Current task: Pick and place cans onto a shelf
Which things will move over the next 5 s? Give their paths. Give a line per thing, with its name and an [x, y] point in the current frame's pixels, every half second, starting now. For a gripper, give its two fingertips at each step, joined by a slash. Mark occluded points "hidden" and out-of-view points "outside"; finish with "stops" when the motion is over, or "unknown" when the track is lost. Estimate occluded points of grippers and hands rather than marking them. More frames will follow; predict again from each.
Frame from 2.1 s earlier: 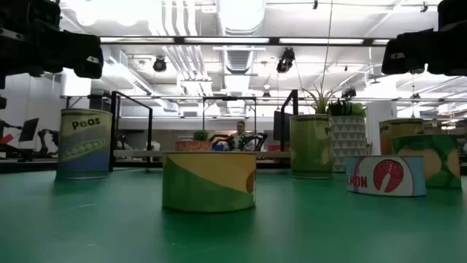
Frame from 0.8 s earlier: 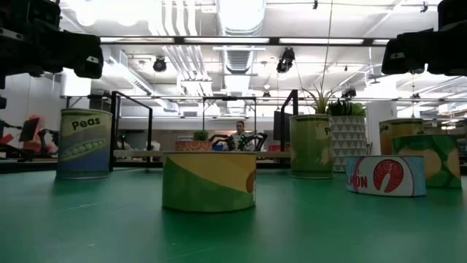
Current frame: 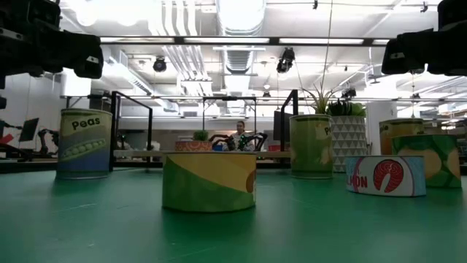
robot's left gripper: [98, 43]/[98, 43] [98, 43]/[98, 43] [98, 43]/[98, 43] [98, 43]/[98, 43] [98, 43]/[98, 43] [98, 43]/[98, 43] [98, 43]/[98, 43] [98, 43]/[98, 43] [98, 43]/[98, 43] [96, 3]/[96, 3] [104, 1]/[104, 1]

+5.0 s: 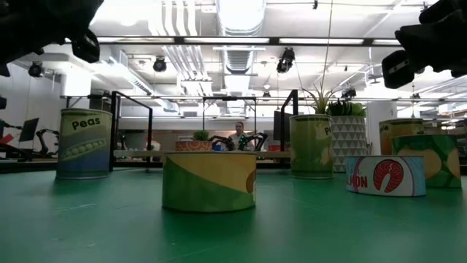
peas can: [84, 144] [84, 144] [84, 144] [84, 144] [84, 144] [84, 144] [84, 144] [84, 144] [91, 134] [132, 95] [178, 72]
robot's left gripper: [104, 1]/[104, 1] [124, 22]/[124, 22] outside outside [79, 83]/[79, 83] [82, 90]/[84, 89] [78, 103]/[100, 97] [78, 114]/[102, 113] [78, 128]/[96, 129] [141, 71]/[141, 60] [192, 56]/[185, 60]
robot's right gripper: [395, 47]/[394, 48] [369, 21]/[368, 22] [375, 1]/[375, 2] outside outside outside outside outside stops

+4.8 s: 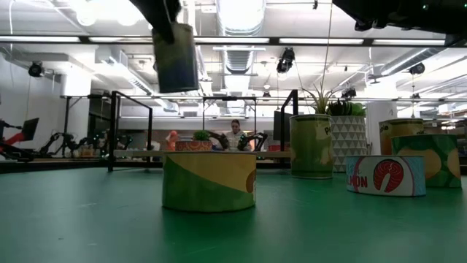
peas can: [176, 58] [181, 94] [179, 121] [172, 130] [173, 130] [174, 130] [174, 130] [174, 131] [174, 131] [172, 132] [167, 132]
robot's left gripper: [180, 48]/[173, 44] [185, 82]/[181, 86] [176, 111]/[177, 113] [172, 119]/[173, 120] [172, 115]/[173, 116] [176, 105]/[176, 105] [171, 115]/[171, 115] [177, 107]/[177, 107] [179, 106]/[179, 106] [177, 113]/[177, 113] [169, 116]/[169, 116]
robot's right gripper: outside outside [330, 2]/[330, 3] [330, 2]/[330, 3] [330, 2]/[330, 3] [330, 3]/[330, 3] [330, 3]/[330, 3] [330, 3]/[330, 3] [330, 3]/[330, 3] [330, 3]/[330, 4] [328, 8]/[328, 9]

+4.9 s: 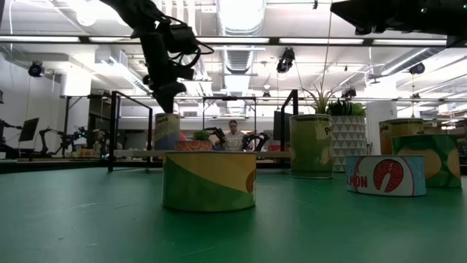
robot's left gripper: [170, 116]/[170, 116] [169, 119]/[169, 119] [171, 118]/[171, 118] [172, 114]/[172, 114] [176, 77]/[176, 77] [185, 71]/[185, 71] [188, 72]/[188, 72] [185, 61]/[185, 61] [204, 90]/[204, 90] [193, 53]/[193, 53] [169, 3]/[169, 3]
robot's right gripper: [328, 7]/[328, 8] [328, 8]/[328, 9] [328, 8]/[328, 8] [328, 8]/[328, 8] [328, 8]/[328, 9] [328, 8]/[328, 9] [328, 8]/[328, 8] [328, 8]/[328, 8] [328, 7]/[328, 7] outside [323, 41]/[322, 42]

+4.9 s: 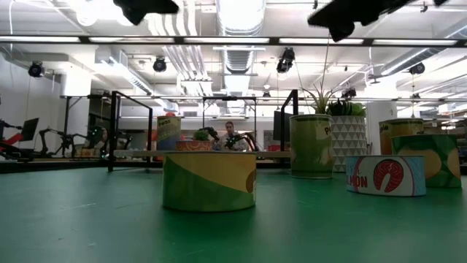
green pears can: [312, 146] [312, 146] [310, 146] [306, 146] [301, 146] [294, 146] [285, 138] [276, 118] [267, 99] [226, 76] [196, 103]
robot's left gripper: [176, 8]/[176, 8] [154, 16]/[154, 16] [153, 18]/[153, 18] [154, 19]/[154, 19] [154, 19]/[154, 19] [157, 23]/[157, 23] [183, 41]/[183, 41] [191, 35]/[191, 35] [169, 41]/[169, 41] [150, 43]/[150, 43] [140, 34]/[140, 34]
robot's right gripper: [310, 22]/[309, 23] [347, 80]/[346, 80] [347, 108]/[343, 109] [326, 136]/[323, 134] [312, 132]/[313, 133] [311, 133]/[311, 135] [302, 148]/[301, 147] [267, 156]/[272, 154] [259, 102]/[266, 110] [215, 73]/[230, 80] [183, 110]/[202, 113]

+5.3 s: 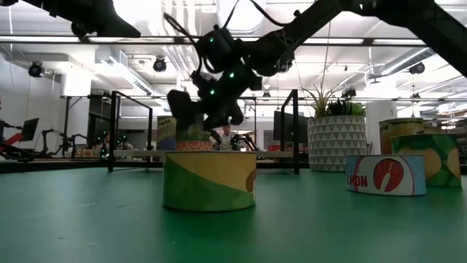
green pears can: [190, 128] [188, 129] [188, 129] [188, 129] [183, 129] [178, 129] [174, 129] [164, 129] [161, 129] stops
robot's left gripper: [139, 35]/[139, 35] [139, 36]/[139, 36] [139, 37]/[139, 37] [139, 37]/[139, 37] [140, 39]/[140, 39] [143, 41]/[143, 41] [143, 42]/[143, 42] [143, 42]/[143, 42] [148, 39]/[148, 39] [147, 61]/[147, 61] [164, 84]/[164, 84]
robot's right gripper: [180, 129]/[198, 130] [175, 128]/[199, 130] [201, 101]/[216, 103] [215, 127]/[215, 127] [197, 125]/[198, 125] [193, 119]/[193, 119] [187, 123]/[187, 123] [173, 110]/[173, 111] [184, 101]/[184, 101] [214, 66]/[214, 66] [243, 42]/[243, 42]

